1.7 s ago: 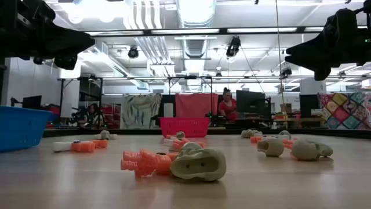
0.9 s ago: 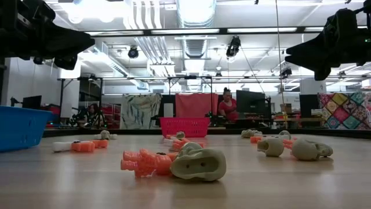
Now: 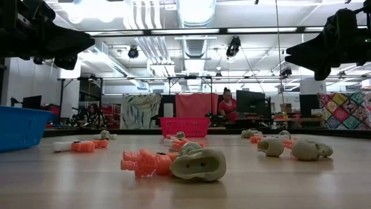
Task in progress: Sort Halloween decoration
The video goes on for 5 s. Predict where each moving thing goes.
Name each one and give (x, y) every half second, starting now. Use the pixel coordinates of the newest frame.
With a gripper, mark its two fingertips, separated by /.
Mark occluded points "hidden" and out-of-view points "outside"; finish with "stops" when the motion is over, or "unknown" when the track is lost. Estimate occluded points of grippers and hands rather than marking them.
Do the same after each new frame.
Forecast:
robot's left gripper: (93, 41)/(90, 38) (93, 39)/(90, 36) (92, 13)/(87, 7) (120, 17)/(117, 11) (154, 39)/(153, 35) (158, 50)/(160, 47) (158, 47)/(160, 46) (160, 42)/(161, 41) stops
robot's right gripper: (285, 62)/(284, 67) (285, 62)/(284, 67) (284, 57)/(284, 66) (284, 58)/(284, 67) (281, 66)/(282, 76) (266, 80)/(270, 88) (265, 99)/(269, 99) (256, 105)/(256, 103) (253, 106)/(253, 103) (251, 122)/(251, 119) (248, 129)/(248, 125)

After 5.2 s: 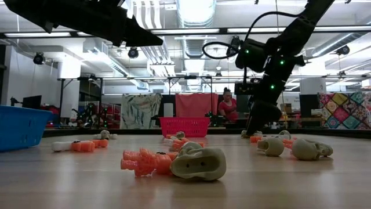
beige toy skull: (249, 134) (247, 134) (244, 134) (234, 135) (229, 136) (231, 136) (231, 134) (230, 128) (230, 107) (285, 69) hidden
robot's left gripper: (161, 42)/(162, 42) (161, 42)/(162, 42) (161, 42)/(162, 42) (161, 42)/(162, 42) (161, 39)/(162, 39) (161, 39)/(162, 39) (161, 39)/(162, 39) (161, 39)/(162, 39) (162, 33)/(164, 32) stops
robot's right gripper: (248, 133)/(247, 129) (248, 135)/(248, 132) (245, 132)/(245, 132) (242, 121)/(242, 121) (230, 115)/(229, 115) (228, 120)/(227, 122) (229, 140)/(229, 139) (228, 140)/(228, 139) (230, 108)/(230, 109) (294, 67)/(293, 68) outside

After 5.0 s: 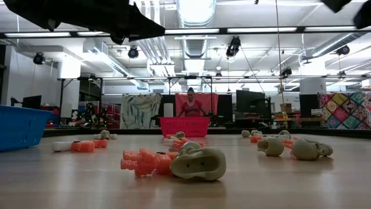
robot's left gripper: (162, 33)/(164, 31) (162, 33)/(164, 31) (162, 33)/(164, 31) (162, 32)/(164, 31) (163, 32)/(164, 29) (165, 28)/(165, 24) (155, 66)/(155, 63) (116, 104)/(118, 104) (115, 112)/(113, 112) (122, 112)/(117, 115) (118, 126)/(122, 127)
robot's right gripper: outside outside outside outside (313, 67)/(310, 68) (239, 45)/(238, 45) (220, 40)/(220, 42) (224, 63)/(224, 63) stops

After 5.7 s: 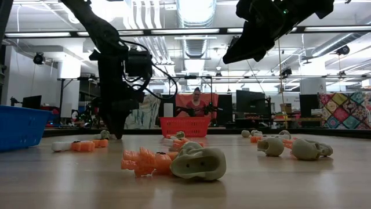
small white toy: (112, 137) (113, 137) (113, 137) (113, 136) (113, 136) (112, 137) (111, 137) (114, 137) (123, 127) (130, 104) (120, 69)
robot's left gripper: (115, 136)/(119, 138) (125, 136)/(125, 136) (122, 129)/(124, 129) (116, 127)/(122, 129) (112, 132)/(117, 134) (113, 134)/(118, 136) (113, 137)/(117, 138) (119, 136)/(119, 137) (131, 126)/(131, 126) (133, 104)/(133, 104) (111, 59)/(111, 59)

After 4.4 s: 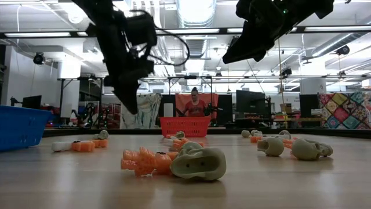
small white toy: (133, 113) (120, 69) hidden hidden hidden hidden hidden hidden hidden hidden hidden
robot's left gripper: (134, 111)/(134, 111) (120, 67)/(120, 67) (4, 57)/(4, 57) outside outside outside outside (31, 90)/(25, 90) (106, 42)/(105, 39) (132, 65)/(131, 65) (142, 86)/(142, 86)
robot's right gripper: (223, 60)/(224, 61) (223, 60)/(224, 61) (223, 60)/(224, 61) (224, 60)/(224, 61) (224, 60)/(224, 61) (224, 60)/(224, 61) (224, 60)/(224, 61) (224, 60)/(224, 61) (214, 46)/(215, 48) (215, 57)/(216, 59) (224, 75)/(226, 77)

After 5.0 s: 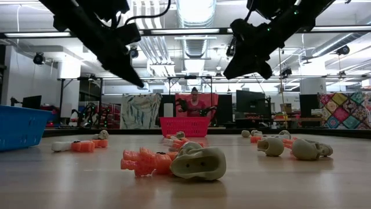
orange plastic toy: (257, 140) (257, 140) (257, 140) (257, 140) (257, 140) (257, 140) (255, 137) (254, 135) (244, 126) (191, 92) (174, 88)
robot's left gripper: (144, 85)/(144, 85) (155, 69)/(156, 68) (155, 70)/(156, 69) (155, 70)/(156, 70) (155, 70)/(155, 70) (155, 70)/(156, 70) (155, 70)/(156, 70) (151, 68)/(153, 68) (150, 63)/(153, 62) (139, 41)/(141, 39) (137, 44)/(138, 42)
robot's right gripper: (224, 75)/(226, 77) (228, 89)/(230, 91) (248, 114)/(250, 115) (256, 120)/(257, 121) (255, 127)/(258, 127) (251, 134)/(252, 133) (254, 146)/(255, 144) (250, 142)/(250, 142) (236, 126)/(236, 126) (182, 84)/(182, 85) (171, 89)/(172, 89)

